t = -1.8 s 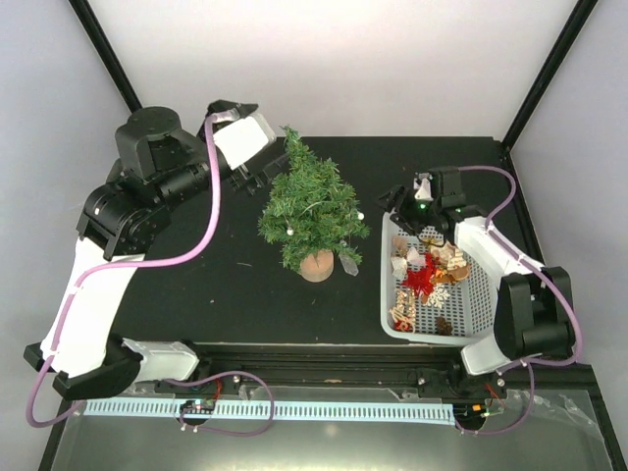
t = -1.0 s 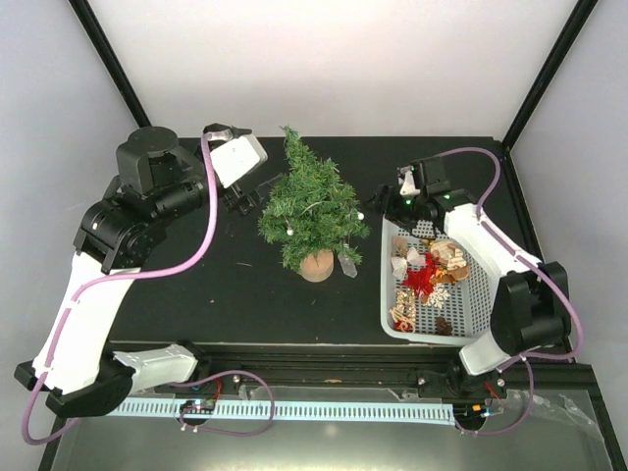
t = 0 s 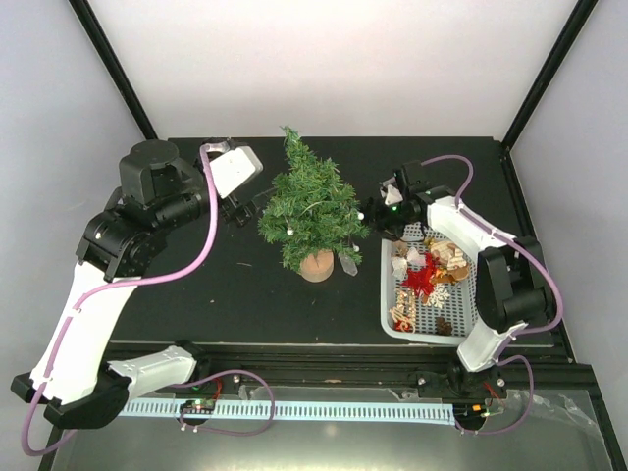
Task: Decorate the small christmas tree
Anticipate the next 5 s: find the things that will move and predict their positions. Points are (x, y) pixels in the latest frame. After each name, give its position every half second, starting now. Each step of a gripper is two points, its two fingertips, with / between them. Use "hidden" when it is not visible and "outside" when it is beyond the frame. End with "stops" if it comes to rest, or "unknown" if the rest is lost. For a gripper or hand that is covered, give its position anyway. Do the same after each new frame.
white basket of ornaments: (439, 278) (439, 278) (451, 277) (458, 277) (464, 277) stops
robot's left gripper: (246, 147)/(275, 188) (246, 149)/(274, 191) (246, 153)/(274, 195) (247, 157)/(275, 198) (252, 157)/(279, 198) (259, 155)/(285, 194) (260, 156)/(285, 195) (258, 157)/(284, 196) (257, 158)/(283, 198) stops
robot's right gripper: (352, 221)/(371, 232) (342, 228)/(362, 240) (357, 231)/(379, 244) (376, 231)/(398, 245) (368, 230)/(385, 250) (351, 225)/(364, 248) (342, 235)/(353, 255) (341, 249)/(343, 254) (343, 244)/(348, 253) (345, 235)/(354, 251) (350, 217)/(361, 236)

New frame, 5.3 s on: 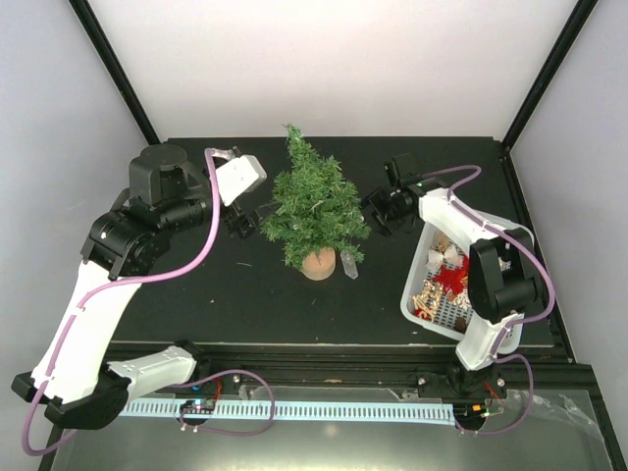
small green christmas tree: (316, 207) (316, 207) (316, 207) (317, 207) (318, 205) (317, 199) (313, 193) (305, 191) stops
string of white bulb lights: (331, 227) (331, 227) (331, 227) (332, 226) (334, 225) (333, 221) (330, 218) (320, 220) (310, 216) (315, 218) (317, 219)
robot's left gripper: (254, 162)/(280, 202) (249, 169)/(273, 209) (289, 124)/(308, 146) (304, 153)/(317, 168) (315, 166)/(316, 168) (312, 155)/(313, 157) (306, 120)/(316, 145) (302, 106)/(315, 131) (287, 104)/(304, 129) (277, 116)/(298, 148) (267, 104)/(296, 142)
robot's right gripper: (363, 208)/(376, 227) (387, 194)/(403, 206) (391, 185)/(408, 196) (390, 188)/(407, 199) (388, 191)/(406, 202) (377, 187)/(395, 194) (348, 194)/(365, 195) (320, 214)/(336, 213) (307, 227)/(323, 225) (312, 237)/(329, 233) (315, 237)/(333, 232)

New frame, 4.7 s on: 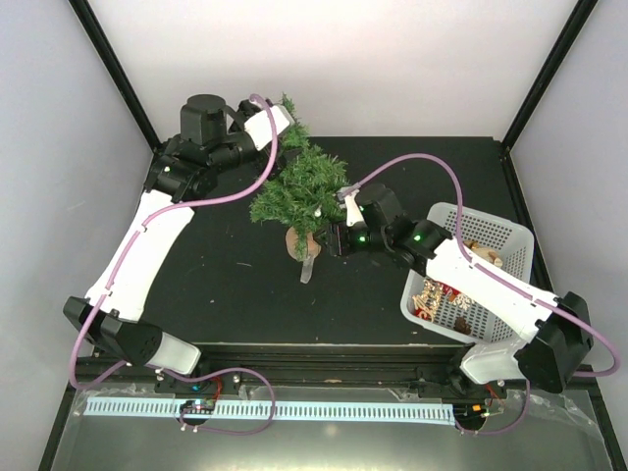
string of white bulb lights: (316, 220) (317, 218) (317, 218) (317, 218) (317, 218) (317, 218) (317, 218) (318, 218) (322, 217) stops
robot's left gripper: (274, 112)/(300, 149) (252, 101)/(284, 139) (234, 124)/(269, 160) (236, 132)/(270, 167) (236, 134)/(269, 168) (236, 134)/(269, 168) (235, 134)/(268, 168) (234, 133)/(267, 167) (233, 137)/(266, 171) stops
robot's right gripper: (314, 237)/(331, 233) (327, 237)/(346, 232) (352, 269)/(372, 265) (342, 272)/(360, 269) (336, 264)/(351, 260) (332, 260)/(348, 255) (329, 248)/(345, 244) (336, 241)/(338, 240) (356, 243)/(358, 242) (376, 220)/(378, 220) (398, 193)/(401, 192)

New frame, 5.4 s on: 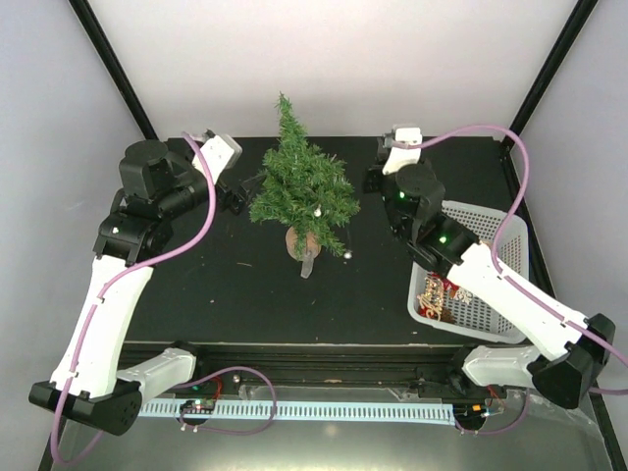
string of white bulb lights: (321, 219) (316, 219) (316, 219) (317, 219) (319, 218) (322, 218) (322, 218) (321, 218) (320, 218) (326, 214) (333, 211)
robot's left gripper: (231, 142)/(264, 175) (230, 151)/(262, 185) (234, 155)/(264, 190) (236, 158)/(265, 193) stops
robot's right gripper: (379, 141)/(383, 141) (367, 208)/(384, 204) (347, 247)/(363, 241) (335, 256)/(348, 250) (340, 244)/(341, 244) (362, 239)/(362, 239) (351, 241)/(360, 239) (342, 244)/(354, 241) (340, 232)/(341, 232) (361, 225)/(361, 225) (381, 181)/(381, 181)

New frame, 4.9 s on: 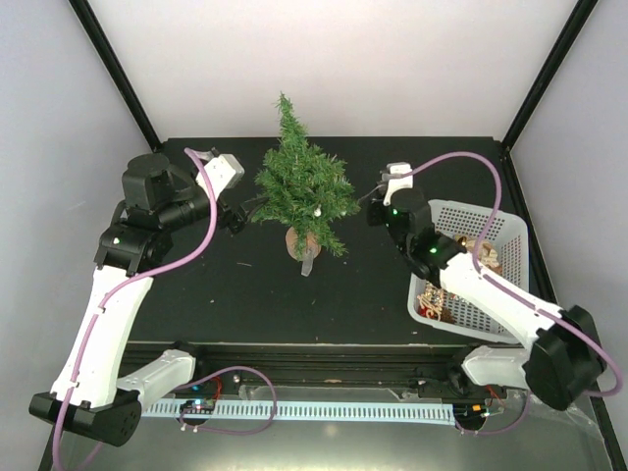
string of white bulb lights: (332, 211) (342, 210) (349, 216) (343, 214) (335, 206) (330, 200) (325, 196) (321, 192) (328, 205) (330, 209) (330, 210)
robot's left gripper: (238, 162)/(266, 197) (237, 163)/(266, 198) (238, 166)/(266, 201) (238, 167)/(266, 202) (239, 167)/(267, 202) (243, 167)/(269, 202) (246, 166)/(272, 201) (249, 171)/(274, 205) (250, 170)/(275, 204) (249, 172)/(274, 206) (241, 160)/(268, 193)
robot's right gripper: (378, 185)/(378, 185) (401, 174)/(401, 174) (409, 164)/(409, 164) (400, 172)/(400, 172) (365, 120)/(366, 120) (333, 107)/(335, 106) (309, 107)/(318, 102) (296, 105)/(308, 97) (294, 103)/(306, 95) (322, 115)/(336, 109) (354, 144)/(367, 140)

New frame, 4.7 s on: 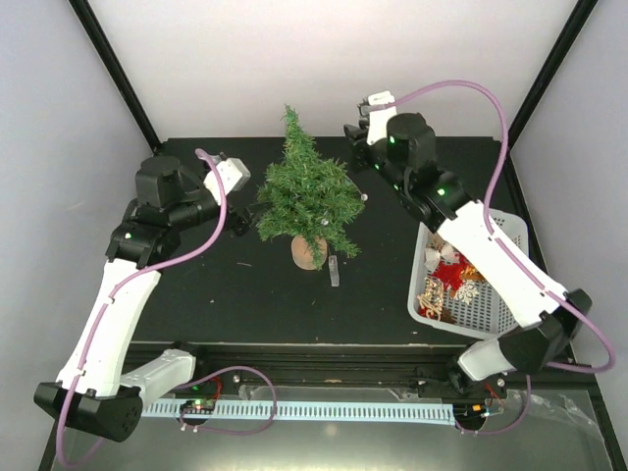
small green christmas tree: (308, 197) (308, 197) (307, 195) (306, 192) (306, 192) (308, 192) (310, 193) (313, 195) (322, 197) (327, 197) (328, 196)
string of white bulb lights: (331, 210) (329, 210) (326, 208) (325, 204) (326, 203) (325, 204) (325, 204) (327, 206) (332, 202) (329, 195) (331, 196)
robot's left gripper: (244, 169)/(270, 202) (240, 166)/(267, 196) (217, 162)/(250, 182) (216, 167)/(249, 184) (215, 168)/(247, 186) (230, 161)/(256, 172) (254, 178)/(269, 185) (274, 213)/(285, 222) (293, 230)/(300, 242) (291, 232)/(296, 248) (265, 188)/(282, 209)
robot's right gripper: (346, 128)/(359, 123) (340, 134)/(355, 128) (281, 143)/(299, 135) (285, 143)/(302, 136) (294, 144)/(298, 141) (305, 152)/(322, 137) (316, 151)/(337, 136) (317, 154)/(337, 143) (325, 158)/(345, 149) (350, 134)/(371, 128) (348, 151)/(368, 145)

